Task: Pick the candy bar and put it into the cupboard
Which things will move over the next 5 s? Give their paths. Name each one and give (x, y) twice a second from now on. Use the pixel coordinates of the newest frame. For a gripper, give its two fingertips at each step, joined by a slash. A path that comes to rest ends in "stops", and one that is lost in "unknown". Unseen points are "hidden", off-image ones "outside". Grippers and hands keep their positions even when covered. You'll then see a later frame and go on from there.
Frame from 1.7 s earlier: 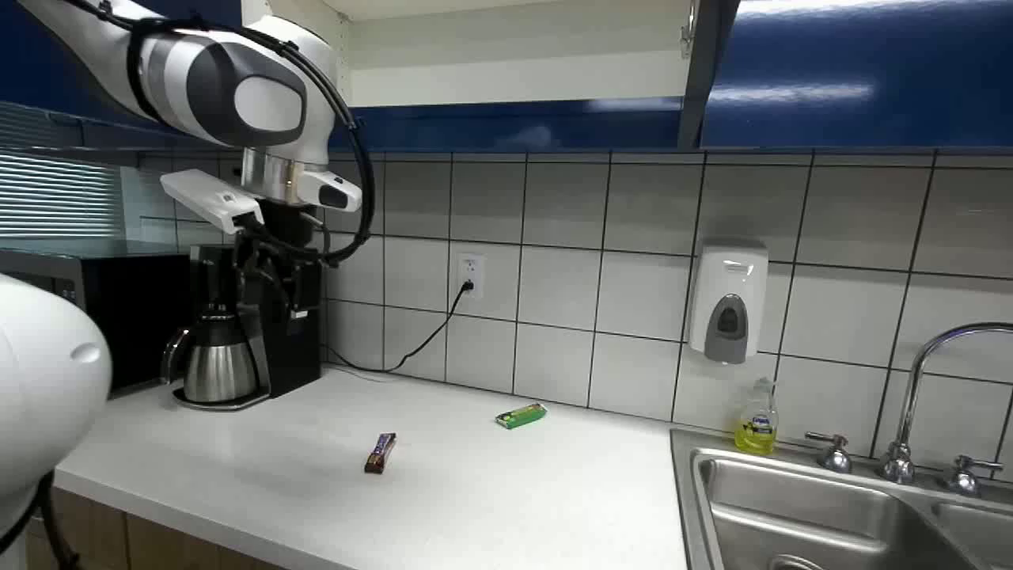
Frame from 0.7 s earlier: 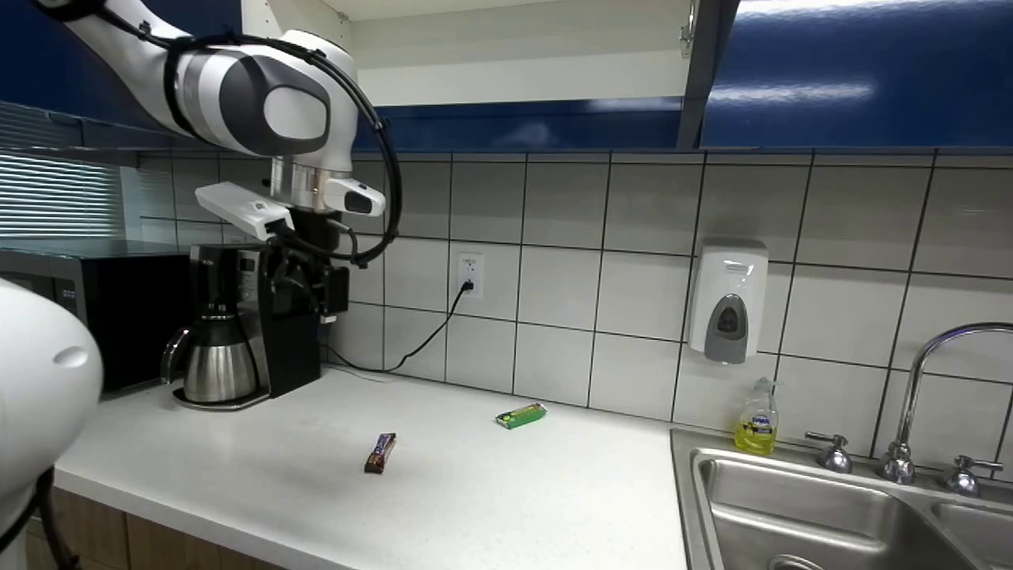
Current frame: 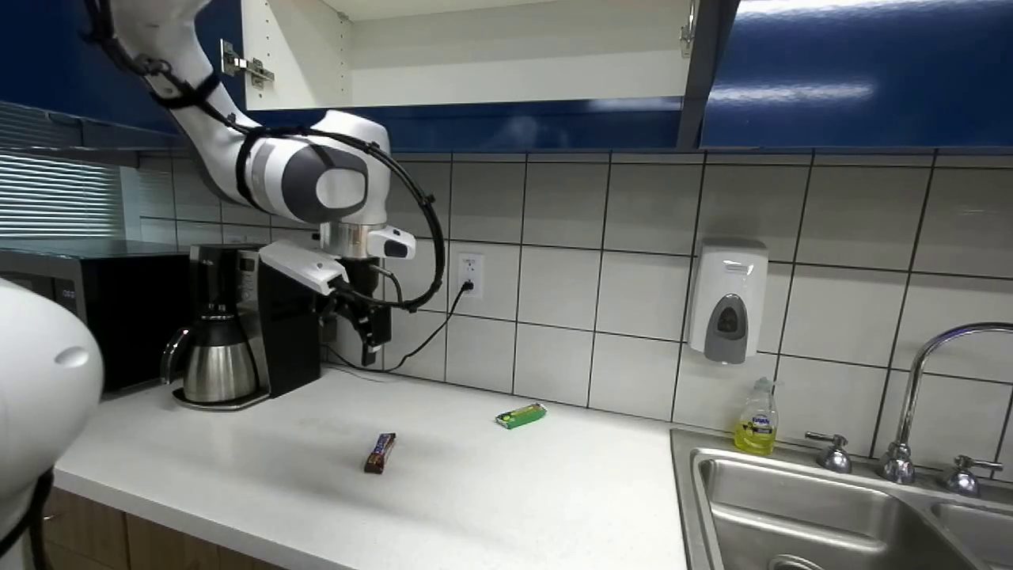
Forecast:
gripper: (369, 362)/(330, 343) (389, 379)/(352, 362) (396, 410)/(360, 393) (399, 432)/(361, 418) (400, 433)/(362, 419) (401, 434)/(363, 420) (411, 434)/(370, 425) (407, 430)/(364, 425) (409, 434)/(364, 431) (408, 438)/(363, 437) (406, 443)/(361, 442)

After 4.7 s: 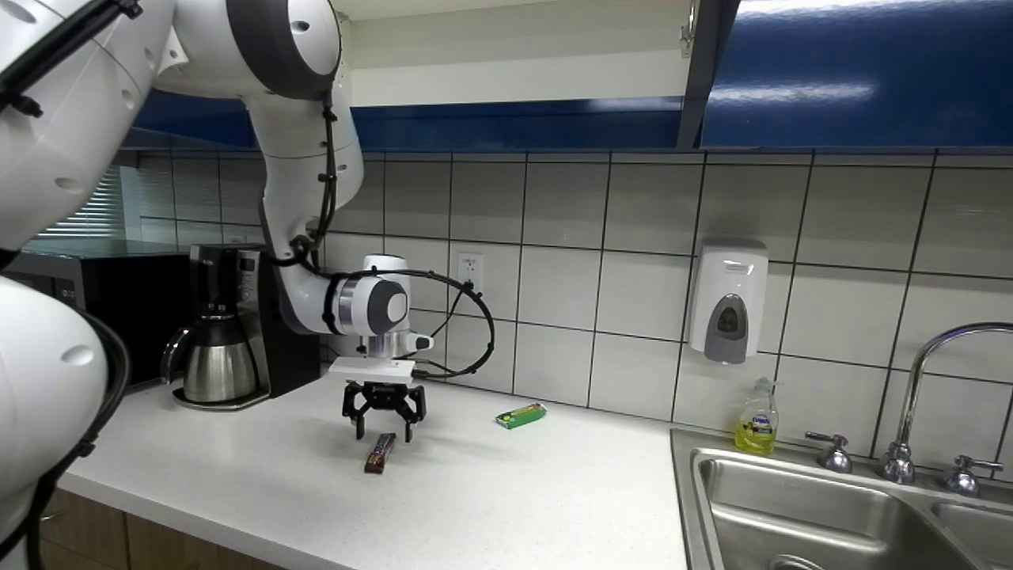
brown candy bar: (380, 453) (380, 453) (380, 453) (380, 453) (380, 453) (381, 454) (380, 453) (377, 448) (373, 435) (366, 429) (359, 417)
gripper: (407, 439)/(362, 438) (406, 444)/(361, 443) (408, 443)/(363, 444) (413, 443)/(368, 445) (411, 443)/(365, 446) (404, 449)/(371, 451) (389, 456)/(378, 457) (385, 454)/(375, 454) (382, 434)/(373, 433) (377, 429)/(368, 428) (368, 418)/(359, 416)

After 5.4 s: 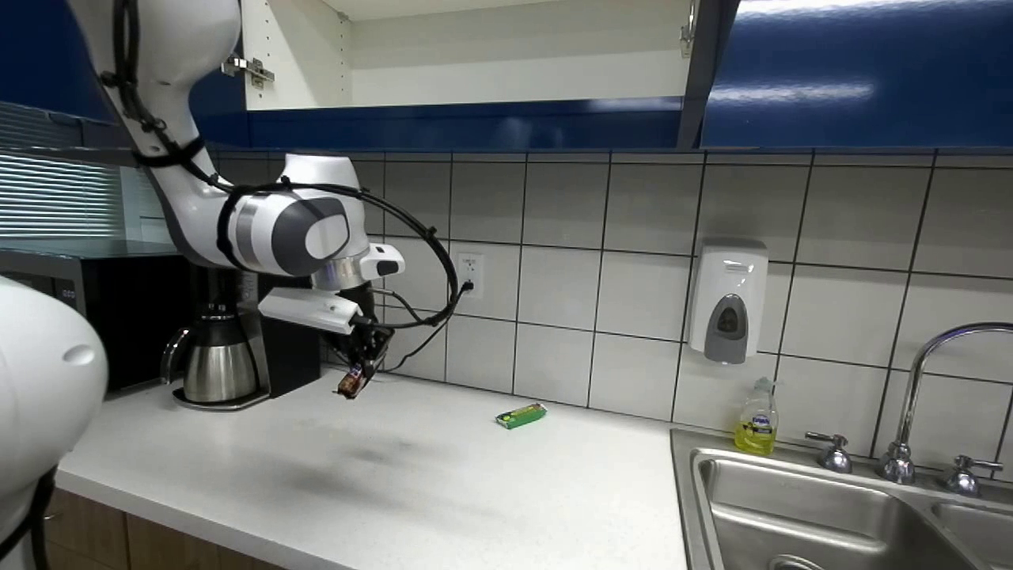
brown candy bar: (358, 377) (359, 308) (355, 258) (347, 202) (339, 142) (359, 100) (377, 73) (395, 62) (412, 66) (427, 73) (432, 84)
gripper: (367, 374)/(357, 372) (369, 305)/(359, 303) (365, 253)/(355, 251) (354, 206)/(344, 203) (347, 146)/(337, 143) (365, 103)/(356, 101) (384, 79)/(376, 77) (401, 65)/(393, 63) (422, 77)/(415, 75) (431, 77)/(424, 75) (436, 89)/(430, 87)

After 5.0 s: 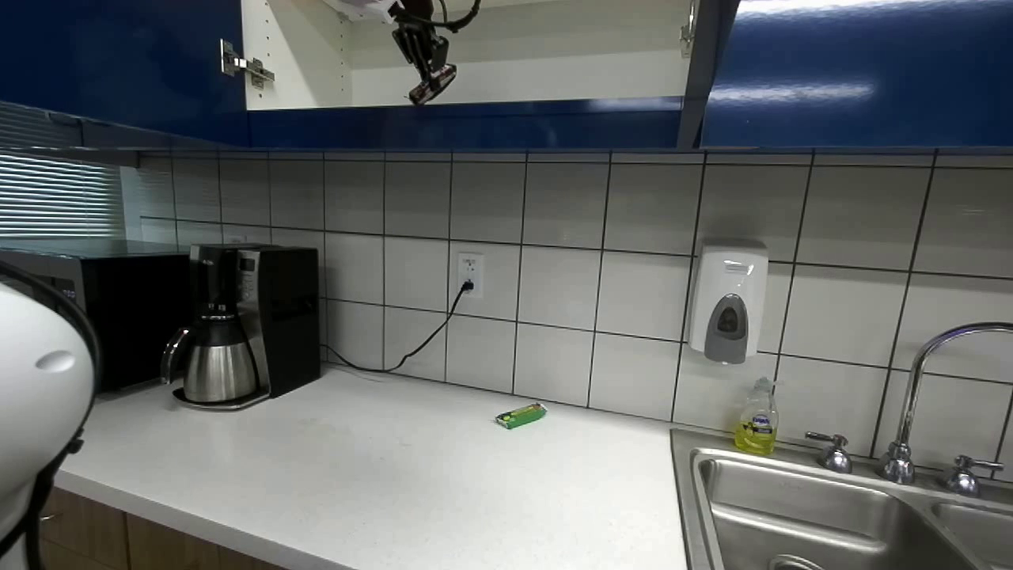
gripper: (436, 89)/(430, 87) (440, 101)/(434, 99) (451, 114)/(433, 108) (464, 114)/(437, 106) (464, 109)/(436, 100) (456, 96)/(424, 90) (444, 90)/(409, 85) (428, 80)/(390, 76) (407, 86)/(366, 83) (375, 132)/(333, 123) (364, 198)/(321, 189)

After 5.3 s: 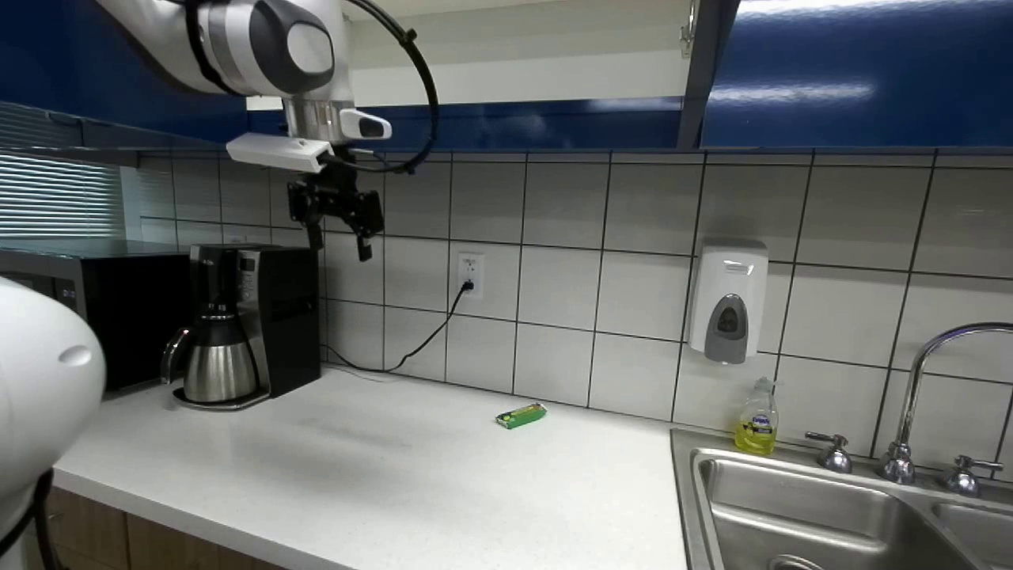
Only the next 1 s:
gripper: (366, 257)/(319, 249) (374, 332)/(326, 325) (369, 384)/(324, 373)

